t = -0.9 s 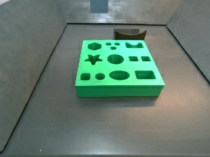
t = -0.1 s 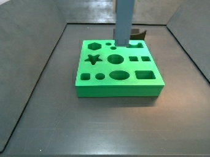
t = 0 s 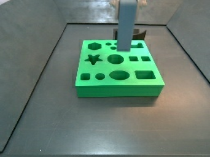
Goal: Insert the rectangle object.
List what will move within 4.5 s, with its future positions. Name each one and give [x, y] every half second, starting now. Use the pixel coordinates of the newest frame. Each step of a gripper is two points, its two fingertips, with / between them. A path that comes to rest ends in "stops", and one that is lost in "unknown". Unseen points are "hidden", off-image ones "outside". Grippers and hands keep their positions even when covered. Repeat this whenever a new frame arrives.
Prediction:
blue-gray rectangular block: [126, 25] [136, 48] [144, 54] [147, 56] [147, 55] [148, 55] [149, 58] [147, 62] [142, 67] [143, 71]
green shape-sorting board: [119, 67] [119, 67] [119, 67] [119, 67] [119, 67] [119, 67] [119, 67] [118, 67] [114, 66] [116, 67]
robot gripper: [117, 19]/[136, 19] [128, 43]/[146, 44] [136, 49]/[154, 52] [141, 50]/[157, 56] [142, 51]/[157, 57] [146, 50]/[156, 59] [148, 53]/[156, 61] [147, 56]/[154, 65] [143, 62]/[148, 72] [144, 67]/[148, 75]

